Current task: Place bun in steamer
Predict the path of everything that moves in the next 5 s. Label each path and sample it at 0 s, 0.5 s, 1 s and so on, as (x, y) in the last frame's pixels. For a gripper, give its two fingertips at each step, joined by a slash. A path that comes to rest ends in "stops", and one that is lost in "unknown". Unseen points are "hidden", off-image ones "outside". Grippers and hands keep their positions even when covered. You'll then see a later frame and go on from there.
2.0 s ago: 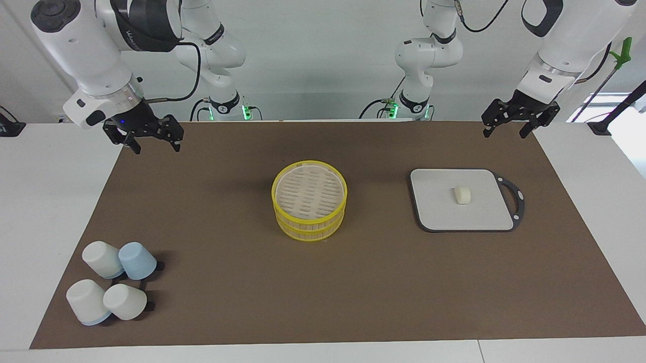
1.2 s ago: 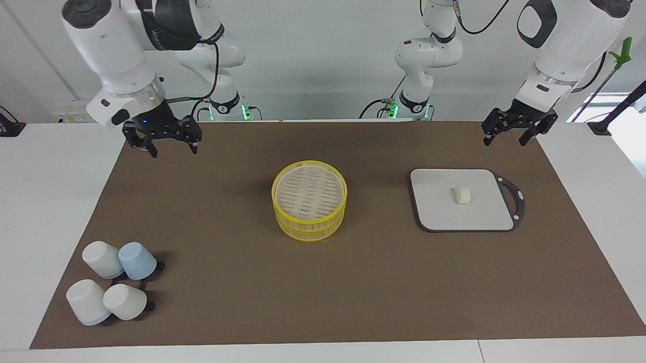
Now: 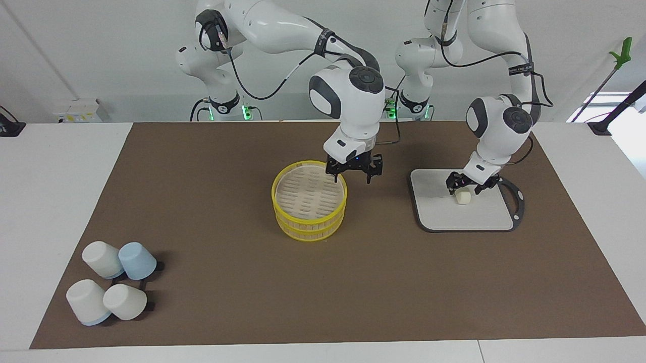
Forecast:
small white bun: (462, 195) (464, 195) (473, 193) (449, 189) (423, 188) (395, 187) (340, 185) (311, 197) stops
yellow-rimmed bamboo steamer lid: (309, 195) (309, 195) (309, 195) (309, 194) (303, 191) (251, 202) (126, 229) (118, 228) (120, 228) (126, 234) (200, 209)
robot's left gripper: (451, 194)/(475, 193) (457, 196)/(465, 195) (466, 192)/(474, 191) (442, 188)/(450, 187) (413, 187)/(421, 185) (390, 187)/(399, 184) (326, 186)/(335, 183) (302, 198)/(310, 195) (302, 200)/(316, 195) (338, 195)/(364, 181) (459, 147)/(488, 137)
robot's right gripper: (336, 181)/(366, 182) (334, 188)/(362, 189) (337, 191)/(358, 193) (344, 194)/(347, 194) (342, 189)/(344, 189) (262, 196)/(265, 196) (165, 210)/(168, 210) (165, 210)/(168, 210) (165, 211)/(168, 211) (169, 214)/(172, 214) (243, 203)/(246, 203)

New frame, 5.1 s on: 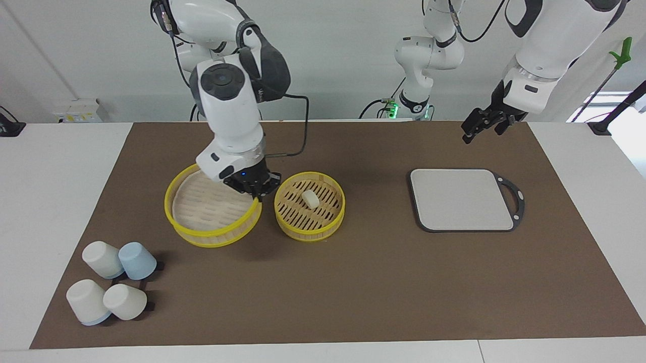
yellow-rimmed bamboo steamer lid: (213, 205) (266, 190) (291, 191) (305, 196) stops
robot's left gripper: (467, 141)/(497, 133) (487, 127)/(518, 125) stops
robot's right gripper: (254, 199)/(257, 199) (319, 191)/(322, 192) (334, 197)/(336, 198) (342, 202)/(345, 202) (343, 203)/(345, 203) (342, 201)/(345, 202) (343, 199)/(345, 200) (337, 199)/(348, 201) (280, 195)/(313, 197) (189, 174)/(225, 172) (159, 155)/(195, 153)

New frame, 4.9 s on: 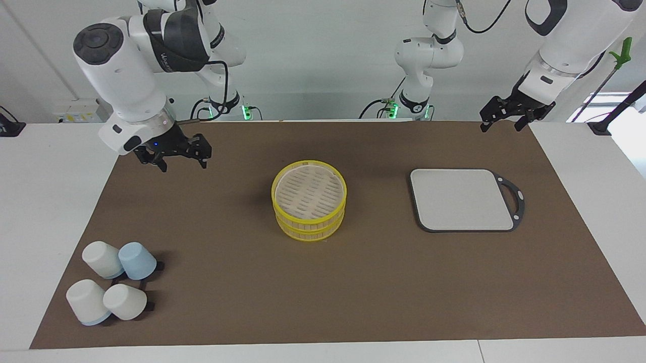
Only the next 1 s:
robot's right gripper: (159, 157)/(195, 155) (145, 153)/(181, 152) (142, 153)/(177, 152)

